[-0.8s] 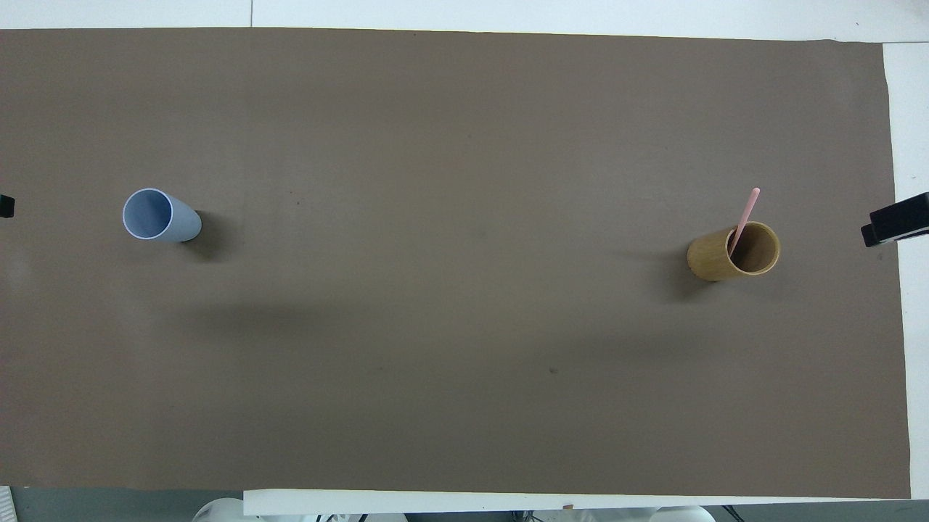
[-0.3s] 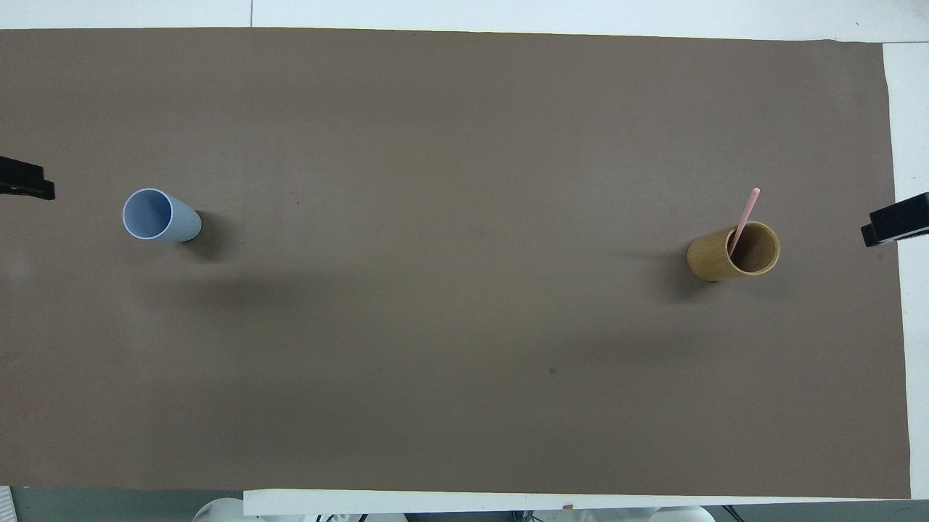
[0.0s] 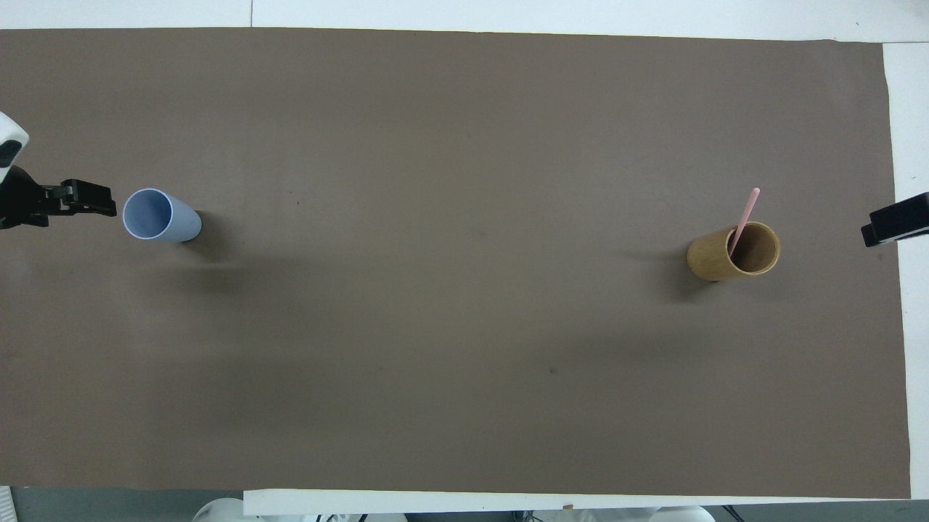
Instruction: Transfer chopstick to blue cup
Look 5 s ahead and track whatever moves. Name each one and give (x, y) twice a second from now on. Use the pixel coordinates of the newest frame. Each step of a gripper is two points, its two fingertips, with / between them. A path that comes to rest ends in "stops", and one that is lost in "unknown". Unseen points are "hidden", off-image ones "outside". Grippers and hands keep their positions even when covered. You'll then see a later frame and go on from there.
blue cup: (161, 216) (161, 216) (172, 215) (315, 250) (426, 277) (440, 279) stops
pink chopstick: (740, 229) (740, 229) (740, 229) (740, 229) (740, 229) (740, 229) (740, 229) (740, 229) (740, 229) (743, 224) (783, 211)
robot's left gripper: (102, 205)/(36, 216) (145, 222)/(89, 234) (150, 223)/(142, 225) (279, 215)/(277, 216) (413, 285)/(410, 286) (433, 272)/(397, 279) (385, 244)/(322, 264) (160, 202)/(81, 219) (72, 205)/outside stops
robot's right gripper: outside/(869, 236) outside/(869, 236) outside/(869, 236) outside/(870, 238) outside/(882, 239) (908, 216)/(833, 231) (833, 204)/(772, 224) (788, 206)/(734, 222) (756, 204)/(725, 214) (746, 202)/(740, 204) (787, 180)/(782, 183)

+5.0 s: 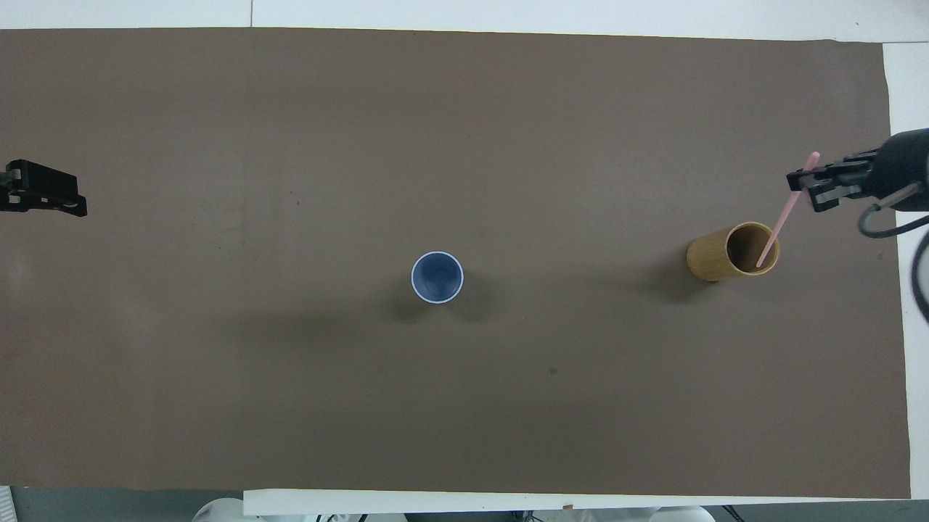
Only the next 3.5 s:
pink chopstick: (787, 210) (641, 183) hidden hidden hidden (436, 254) stops
robot's right gripper: (797, 177)/(792, 179) (690, 138)/(683, 139) (451, 174)/(444, 175) (442, 186)/(436, 187) (446, 196)/(438, 197) (546, 150)/(477, 144) (834, 173)/(744, 160) outside/(909, 223)

